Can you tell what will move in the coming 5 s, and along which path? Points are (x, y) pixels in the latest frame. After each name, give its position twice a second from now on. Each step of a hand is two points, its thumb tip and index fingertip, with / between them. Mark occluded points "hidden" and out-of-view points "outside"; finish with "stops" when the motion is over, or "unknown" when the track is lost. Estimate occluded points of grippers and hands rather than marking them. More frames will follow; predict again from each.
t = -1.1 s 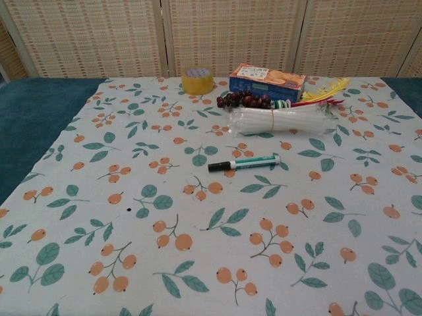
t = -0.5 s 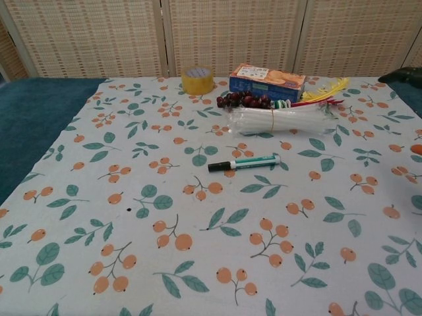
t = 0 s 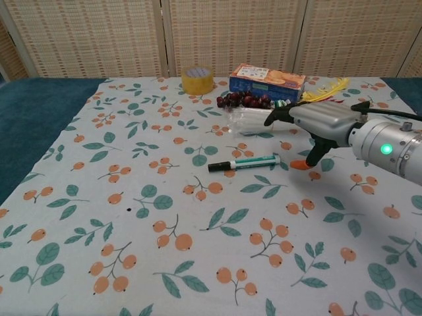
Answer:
green and white marker: (251, 163) (251, 163) (252, 166) (254, 169) (255, 170) (268, 148) (276, 123) (264, 93) (213, 77) (178, 72) (162, 74)
black marker cap: (220, 167) (220, 167) (221, 170) (222, 172) (223, 172) (233, 148) (238, 115) (234, 69) (184, 52) (147, 44) (132, 45)
left robot hand: outside outside outside outside outside outside outside (36, 65)/(60, 37) (55, 41)/(74, 15) (74, 41)/(91, 12) (92, 50)/(107, 24)
right robot hand: (291, 164)/(266, 124) (262, 172)/(245, 146) (253, 174)/(245, 159) (253, 175)/(249, 163) (254, 177)/(251, 164) (266, 155)/(262, 142) (272, 130)/(271, 115) (258, 99)/(262, 84) (209, 83)/(213, 69) (173, 78)/(178, 65) (157, 79)/(163, 67)

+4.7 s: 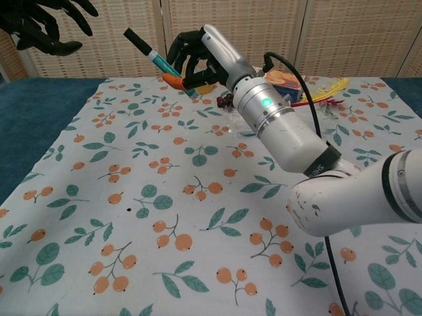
green and white marker: (169, 71) (159, 75) (152, 76) (147, 76) (143, 78) (140, 80) (141, 79) (142, 78) (143, 78) (155, 91) (182, 127)
black marker cap: (138, 41) (129, 47) (122, 47) (116, 47) (111, 50) (106, 54) (106, 54) (107, 51) (104, 43) (89, 52) (86, 111)
left robot hand: (80, 45)/(96, 14) (98, 53)/(112, 29) (103, 54)/(114, 35) (107, 54)/(115, 41) (107, 55)/(112, 45) (105, 57)/(109, 49) (105, 58)/(108, 49) (106, 55)/(109, 46) (103, 49)/(106, 39) (89, 58)/(93, 48) (84, 117)/(90, 107)
right robot hand: (164, 76)/(169, 64) (154, 81)/(160, 68) (148, 81)/(154, 69) (142, 82)/(148, 69) (137, 83)/(144, 71) (135, 84)/(141, 72) (136, 83)/(142, 71) (136, 81)/(142, 70) (137, 83)/(144, 70) (151, 97)/(156, 84) (182, 134)/(183, 120)

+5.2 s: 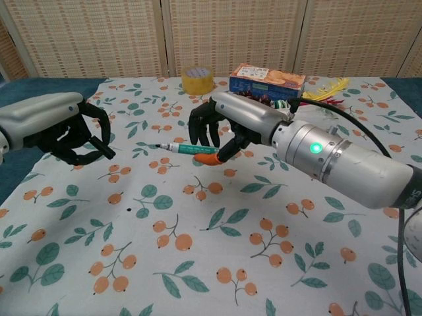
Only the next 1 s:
green and white marker: (193, 150) (217, 190) (231, 201)
black marker cap: (102, 147) (123, 183) (111, 197)
left robot hand: (101, 153)/(106, 143) (117, 182)/(130, 172) (115, 183)/(141, 135)
right robot hand: (195, 157)/(194, 143) (220, 197)/(216, 184) (235, 196)/(204, 149)

